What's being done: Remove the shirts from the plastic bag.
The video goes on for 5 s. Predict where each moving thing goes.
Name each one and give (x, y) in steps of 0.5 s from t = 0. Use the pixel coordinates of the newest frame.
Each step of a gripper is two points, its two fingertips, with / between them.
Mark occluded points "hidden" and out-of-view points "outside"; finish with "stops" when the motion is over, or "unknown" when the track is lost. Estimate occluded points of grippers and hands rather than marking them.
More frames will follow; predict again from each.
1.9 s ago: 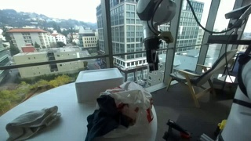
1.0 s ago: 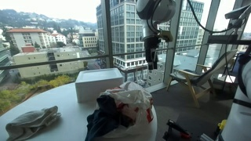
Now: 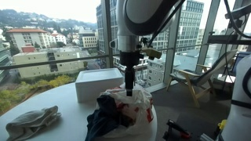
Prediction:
navy shirt: (105, 119) (105, 119) (105, 119) (105, 119) (105, 120) (105, 121) (104, 121) (97, 117) (85, 109) (77, 103) (63, 102)
peach shirt: (132, 114) (132, 114) (132, 114) (132, 114) (132, 114) (131, 115) (131, 114) (124, 115) (114, 115) (110, 115) (110, 115)
white and red plastic bag: (126, 110) (126, 110) (126, 110) (126, 111) (126, 111) (126, 112) (126, 111) (119, 110) (110, 110) (106, 111) (105, 111)
gripper: (130, 84)/(130, 94) (124, 100)/(123, 115) (118, 111)/(115, 127) (114, 102)/(109, 116) (112, 105)/(104, 116) (109, 108)/(105, 113) (102, 106)/(101, 107) (89, 86)/(88, 86) (80, 64)/(79, 65) (78, 58)/(76, 59) (46, 46)/(44, 47)

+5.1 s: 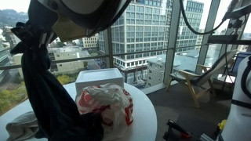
navy shirt: (55, 103) (31, 115) (23, 122) (3, 136) (20, 138) (39, 136) (58, 132) (64, 132) stops
peach shirt: (110, 115) (110, 115) (111, 115) (111, 115) (111, 115) (111, 115) (111, 115) (113, 114) (114, 113) stops
gripper: (34, 51)/(32, 52) outside outside outside (17, 119)/(15, 122) (47, 120)/(39, 132) (74, 94)/(63, 110) (101, 94)/(93, 107) (99, 89)/(90, 101) (102, 101)/(94, 116) (112, 107)/(106, 120)

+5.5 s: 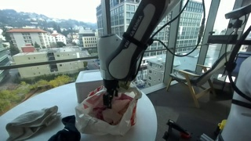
navy shirt: (66, 132) (73, 133) (75, 132) (77, 132) stops
peach shirt: (115, 111) (116, 111) (118, 111) (120, 111) (118, 108) (110, 93) (101, 77) (92, 58) (93, 65) (99, 73) (99, 73)
magenta shirt: (107, 108) (108, 105) (110, 105) (112, 105) (113, 105) (117, 105) stops
white and red plastic bag: (107, 111) (111, 110) (113, 110) (115, 110) (116, 109) (116, 108) stops
gripper: (116, 96)/(110, 107) (119, 97)/(113, 107) (123, 103)/(118, 112) (123, 106)/(120, 110) (123, 106)/(122, 107) (116, 92)/(115, 93) (102, 63)/(100, 64) (93, 45)/(92, 46) (95, 53)/(94, 54) (96, 53)/(92, 57) (99, 51)/(92, 59)

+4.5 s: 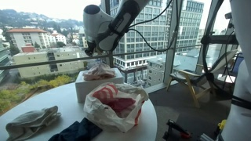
magenta shirt: (119, 105) (119, 105) (119, 105) (119, 105) (119, 105) (119, 105) (119, 105) (119, 104) (119, 103) (120, 102) (127, 95)
gripper: (96, 52)/(92, 56) (100, 52)/(93, 60) (123, 76)/(117, 84) (134, 96)/(131, 104) (130, 103)/(127, 111) (116, 100)/(114, 109) (107, 100)/(105, 111) (109, 101)/(108, 111) (110, 105)/(109, 109) (113, 99)/(113, 99) (128, 82)/(128, 83)

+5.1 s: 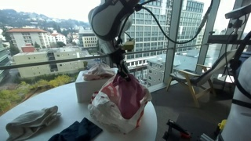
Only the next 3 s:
magenta shirt: (128, 94) (113, 72) (99, 56) (93, 58) (91, 67) (90, 69) (89, 70)
gripper: (129, 80)/(129, 80) (115, 55)/(114, 55) (99, 34)/(98, 35) (89, 37)/(89, 37) (97, 43)/(94, 47) (93, 33)/(85, 42) (101, 37)/(93, 46)

